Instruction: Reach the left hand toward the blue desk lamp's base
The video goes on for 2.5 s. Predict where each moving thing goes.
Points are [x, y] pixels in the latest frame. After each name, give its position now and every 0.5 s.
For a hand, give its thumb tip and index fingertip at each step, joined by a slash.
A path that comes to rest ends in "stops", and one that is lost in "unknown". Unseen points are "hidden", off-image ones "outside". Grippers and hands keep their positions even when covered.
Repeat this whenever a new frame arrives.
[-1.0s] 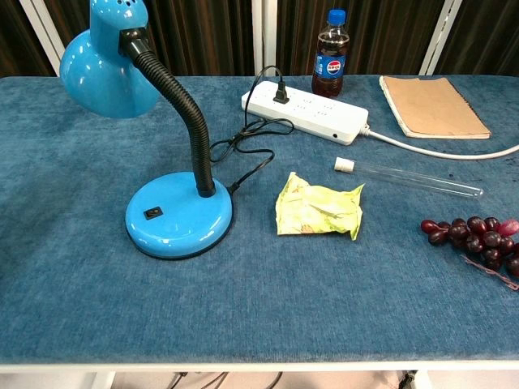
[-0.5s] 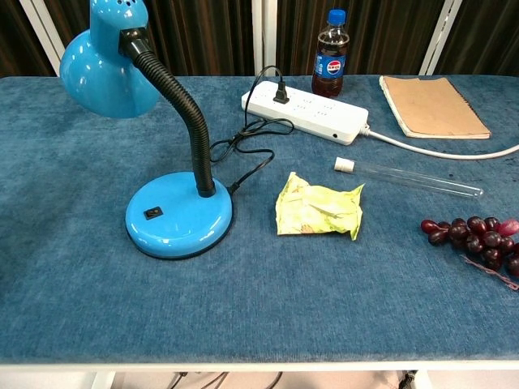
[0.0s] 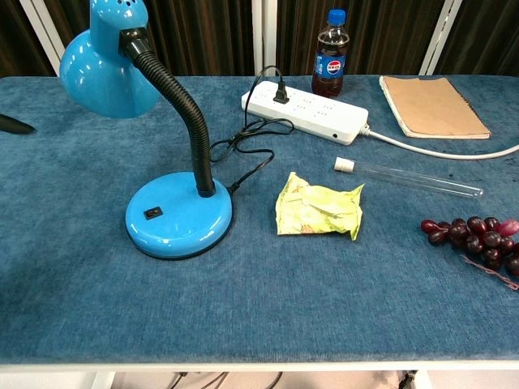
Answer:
left robot hand: [0, 199]/[34, 130] [57, 246]/[107, 182] [85, 265]/[142, 205] [90, 266]/[147, 209] [91, 261]/[147, 209] [82, 237]/[130, 185]

